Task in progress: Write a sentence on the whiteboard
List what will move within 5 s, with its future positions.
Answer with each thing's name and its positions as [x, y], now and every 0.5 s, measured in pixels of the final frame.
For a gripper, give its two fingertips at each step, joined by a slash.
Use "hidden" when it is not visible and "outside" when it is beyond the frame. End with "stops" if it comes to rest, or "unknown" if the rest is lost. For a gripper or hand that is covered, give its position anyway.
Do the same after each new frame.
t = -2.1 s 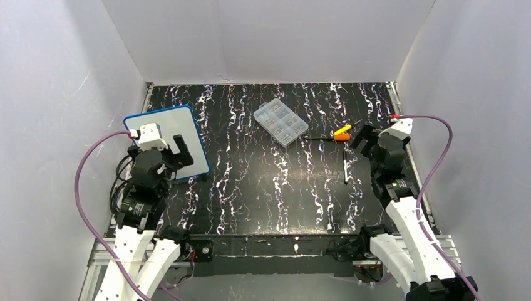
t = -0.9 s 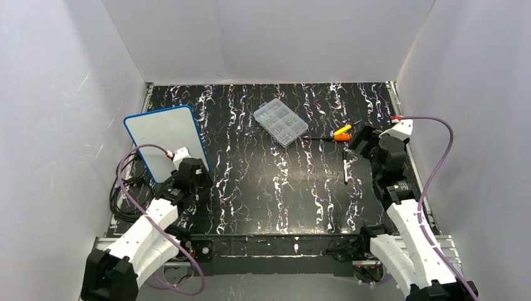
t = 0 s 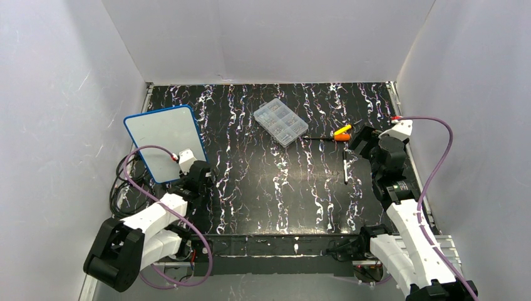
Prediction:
blue-framed whiteboard: [168, 143] [168, 143] [168, 143] [167, 142] [167, 142] [170, 141] [179, 140] [198, 135] [218, 131] [234, 130] [241, 131]
coiled black cable: [132, 188] [132, 188] [132, 188] [132, 188] [132, 187] [133, 185] [136, 182] [145, 175] [156, 171] [168, 165] [176, 161]
robot's left gripper: [199, 180]/[205, 176] [199, 177]/[205, 174] [200, 175]/[205, 173] [201, 174]/[205, 172] [202, 173]/[205, 171] [204, 173]/[207, 172] [214, 171]/[217, 170] [233, 166]/[236, 165] [250, 165]/[253, 164] [263, 165]/[266, 164] [266, 166]/[273, 165]

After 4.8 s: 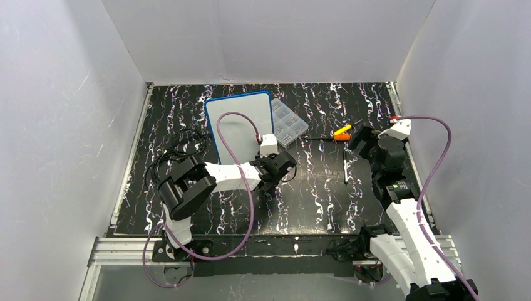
white marker: [345, 166] [345, 166] [345, 166] hidden hidden [314, 161] [290, 186] [281, 219] [281, 222] [275, 207] [269, 193]
black marker cap: [344, 153] [344, 153] [344, 153] [344, 153] [344, 153] [324, 150] [281, 173] [268, 211] hidden hidden [256, 196]
robot's left gripper: [268, 166]/[271, 165] [259, 166]/[274, 164] [255, 164]/[277, 170] [233, 130]/[255, 138] [228, 136]/[250, 146] [239, 144]/[256, 163] [262, 170]/[267, 197] [271, 202]/[268, 229] [265, 211]/[265, 216] [260, 203]/[260, 207] [262, 203]/[263, 206]
robot's right gripper: [355, 133]/[379, 142] [354, 134]/[378, 142] [343, 147]/[364, 153] [341, 174]/[355, 177] [342, 177]/[351, 179] [337, 175]/[337, 175] [293, 199]/[293, 199] [283, 222]/[283, 222] [286, 226]/[286, 226] [275, 217]/[284, 205] [268, 195]/[278, 185]

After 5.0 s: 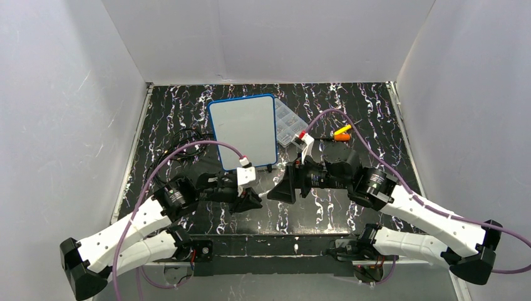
white marker: [269, 192] [271, 190] [272, 189] [279, 174] [292, 168] [297, 169] [298, 168] [294, 161] [267, 133] [247, 127] [236, 126]
black marker cap: [256, 196] [258, 195] [258, 195] [255, 195] hidden hidden hidden [220, 200] stops
robot's left gripper: [262, 202]/[263, 205] [265, 201]/[265, 204] [265, 201]/[265, 204] [260, 194]/[261, 197] [248, 187]/[250, 190] [218, 192]/[221, 192] [212, 197]/[223, 195] [206, 164]/[227, 162] [210, 142]/[223, 144] [215, 135]/[222, 137] [217, 134]/[220, 135]
robot's right gripper: [267, 195]/[277, 185] [265, 193]/[270, 188] [268, 189]/[269, 188] [282, 172]/[283, 171] [296, 165]/[298, 163] [298, 167]/[299, 166] [300, 169]/[302, 168] [293, 161]/[295, 160] [264, 132]/[266, 131] [244, 127]/[246, 125] [233, 124]/[235, 122]

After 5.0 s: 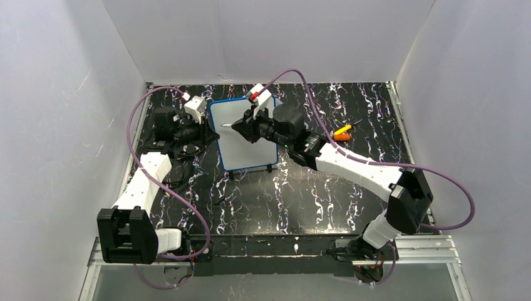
robot's right gripper: [233, 124]/[235, 123] [230, 124]/[232, 122] [229, 120]/[231, 118] [228, 120]/[230, 119] [228, 119]/[230, 118] [228, 116]/[230, 114] [232, 119]/[235, 118] stops

